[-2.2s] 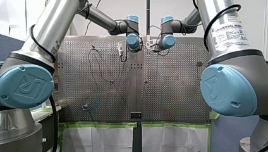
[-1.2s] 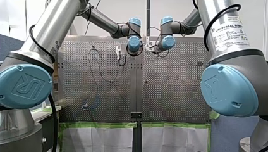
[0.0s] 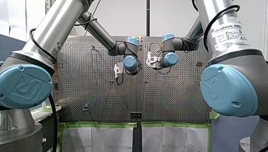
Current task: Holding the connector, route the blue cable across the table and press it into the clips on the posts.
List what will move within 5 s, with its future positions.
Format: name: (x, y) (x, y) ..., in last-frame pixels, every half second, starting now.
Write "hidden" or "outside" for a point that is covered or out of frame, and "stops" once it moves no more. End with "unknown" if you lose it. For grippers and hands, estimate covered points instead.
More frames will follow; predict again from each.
robot's left gripper: (135, 70) (133, 79) (136, 83) (136, 82) (137, 80) (138, 84) (139, 82) (140, 79) (141, 80) stops
robot's right gripper: (155, 67) (157, 80) (160, 83) (164, 81) (167, 81) (170, 81) (170, 80) (167, 79) (167, 80) (169, 83) (170, 83)

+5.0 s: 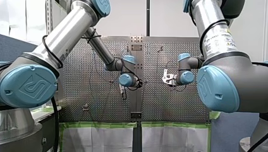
robot's left gripper: (141, 83) (140, 85) (139, 81) (139, 83) (139, 83) (141, 81) (151, 77) (157, 77) (156, 82) stops
robot's right gripper: (170, 84) (172, 83) (174, 80) (175, 79) (177, 80) (178, 81) stops

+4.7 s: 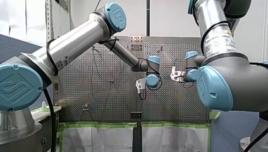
thin blue cable: (119, 73) (119, 73) (119, 73) (119, 73) (119, 72) (120, 70) (121, 68) (122, 66) stops
robot's left gripper: (155, 82) (156, 81) (157, 85) (158, 84) (159, 82) (160, 69) (158, 58) (157, 56) (155, 52) (153, 51) (152, 55)
robot's right gripper: (179, 79) (179, 79) (179, 79) (179, 79) (179, 73) (178, 61) (177, 50) (176, 41) (176, 42) (176, 44) (178, 47)

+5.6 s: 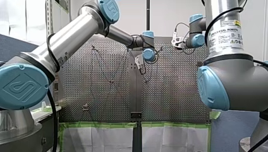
robot's left gripper: (153, 57) (153, 59) (154, 55) (155, 49) (151, 42) (146, 34) (141, 26) (137, 33) (136, 48) (133, 54) (130, 59)

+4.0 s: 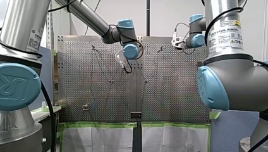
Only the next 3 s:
robot's left gripper: (136, 48) (133, 54) (130, 59) (126, 65) (122, 72) stops

